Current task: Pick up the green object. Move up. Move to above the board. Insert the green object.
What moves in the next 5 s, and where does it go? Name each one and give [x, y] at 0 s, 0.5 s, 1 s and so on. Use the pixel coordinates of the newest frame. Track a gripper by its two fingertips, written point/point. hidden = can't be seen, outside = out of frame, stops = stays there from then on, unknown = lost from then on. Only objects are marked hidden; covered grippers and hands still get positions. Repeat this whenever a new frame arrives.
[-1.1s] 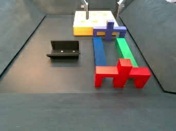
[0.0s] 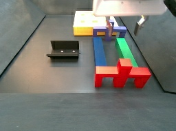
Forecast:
green bar: [126, 54] [126, 54] [126, 54] [126, 54] [126, 54] [126, 54] [127, 54] [127, 54] [130, 48] [134, 39] hidden
gripper: [110, 34]/[134, 34] [115, 44]/[136, 44] [115, 50]/[135, 50] [116, 51]/[136, 51] [115, 53]/[135, 53] [121, 53]/[130, 53] [122, 54]/[131, 54] [121, 53]/[130, 53] [124, 44]/[134, 44] [133, 15]/[145, 16] outside

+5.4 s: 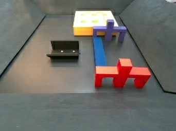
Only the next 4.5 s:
green bar: hidden hidden hidden hidden [103, 2] [102, 6] [101, 10] [101, 12] [102, 14] [102, 16]
gripper: outside outside outside outside outside [96, 1]/[103, 1] [95, 7]/[102, 8] [97, 9]/[103, 9] [97, 12]/[104, 13] [97, 13]/[103, 14]

